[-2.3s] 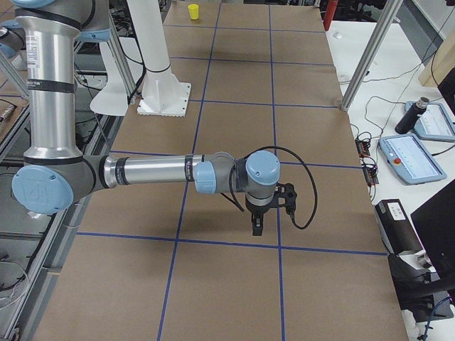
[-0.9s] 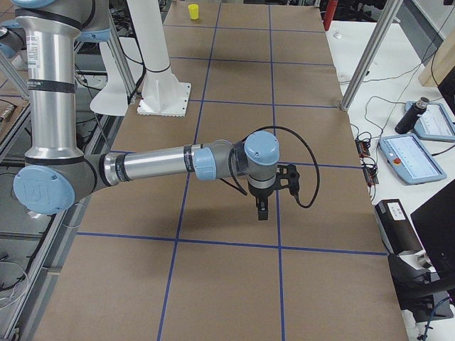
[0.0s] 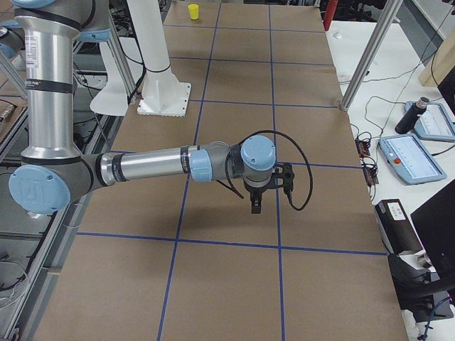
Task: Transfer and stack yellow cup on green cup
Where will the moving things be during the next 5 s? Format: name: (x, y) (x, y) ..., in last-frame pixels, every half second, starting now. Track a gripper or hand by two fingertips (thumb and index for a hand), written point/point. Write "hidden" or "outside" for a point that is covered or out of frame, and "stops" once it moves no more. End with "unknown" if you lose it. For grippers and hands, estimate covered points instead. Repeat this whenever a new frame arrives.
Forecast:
human hand: outside outside (447, 18)/(440, 16) (446, 19)/(439, 18) (444, 21)/(438, 22) (441, 21)/(435, 21) (438, 20)/(431, 17) (436, 20)/(429, 17) stops
robot's left gripper: outside outside outside outside (202, 0)/(213, 3) (201, 12)/(212, 13) (197, 12)/(208, 13) (195, 10)/(205, 11) (193, 10)/(203, 10) stops

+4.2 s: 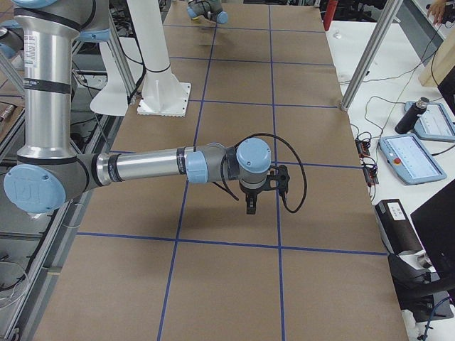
robot's left gripper: (192, 11)/(202, 11) (191, 10)/(200, 10) (190, 10)/(200, 9) (189, 10)/(199, 10) (188, 10)/(197, 9) (187, 9)/(196, 8) (188, 8)/(194, 7) outside outside outside outside

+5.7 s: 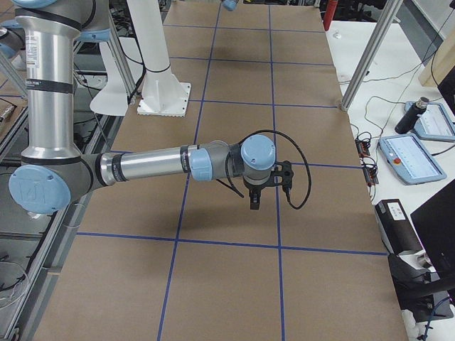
yellow cup: hidden hidden (299, 29) (302, 35) (306, 42) (295, 50) (277, 58) (261, 66) (254, 71) (248, 74) (242, 77)
robot's left gripper: outside (271, 0)/(279, 4) (292, 19)/(299, 23) (307, 35)/(310, 40) (306, 45)/(305, 49) (294, 52)/(288, 56) (283, 58)/(275, 60) (269, 66)/(261, 67) (260, 72)/(251, 73) (254, 77)/(245, 78) (249, 78)/(239, 78)
robot's right gripper: (255, 178)/(254, 202) (259, 177)/(259, 201) (261, 175)/(262, 199) (264, 173)/(265, 197) (273, 170)/(273, 194) (280, 153)/(280, 176) (283, 117)/(282, 136) (270, 93)/(271, 111) (261, 79)/(262, 97) (253, 68)/(254, 85) (254, 67)/(255, 84)

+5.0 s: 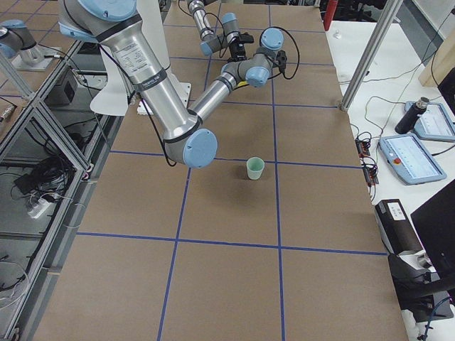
robot's right gripper: (254, 67)/(255, 84) (254, 70)/(254, 85) (250, 72)/(251, 87) (249, 75)/(249, 88) (247, 76)/(247, 89) (245, 76)/(246, 88) (245, 78)/(246, 88) (245, 82)/(245, 86) stops

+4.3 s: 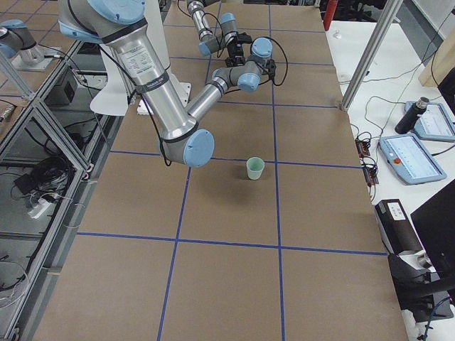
yellow cup: hidden hidden hidden hidden hidden (282, 109) (280, 118) (277, 134) (272, 147) (264, 152) (258, 156)
robot's left gripper: (247, 78)/(237, 78) (249, 77)/(237, 77) (251, 76)/(237, 76) (252, 75)/(238, 75) (254, 74)/(240, 75) (266, 68)/(255, 72) (281, 54)/(273, 60) (288, 37)/(282, 43) (286, 31)/(280, 38) stops
robot's right gripper: (245, 84)/(245, 85) (245, 83)/(245, 85) (245, 83)/(245, 84) (248, 88)/(248, 89) (260, 96)/(260, 97) (278, 105)/(278, 106) (288, 118)/(288, 119) (284, 134)/(284, 135) (274, 151)/(274, 152) (266, 154)/(266, 155) (261, 156)/(262, 157)

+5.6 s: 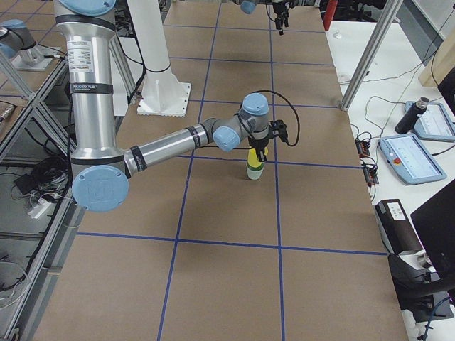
robot's left gripper: (285, 28)/(280, 35) (285, 28)/(280, 35) (285, 28)/(280, 35) (285, 28)/(280, 35) (285, 28)/(280, 35) (285, 27)/(281, 35) (287, 18)/(282, 26) outside/(280, 5) outside outside outside
robot's right gripper: (260, 159)/(261, 160) (262, 161)/(262, 162) (263, 159)/(263, 160) (262, 161)/(262, 162) (261, 162)/(261, 163) (259, 156)/(262, 166) (261, 152)/(267, 169) (266, 156)/(271, 173) (271, 166)/(275, 185) (271, 182)/(273, 204) (267, 205)/(267, 230)

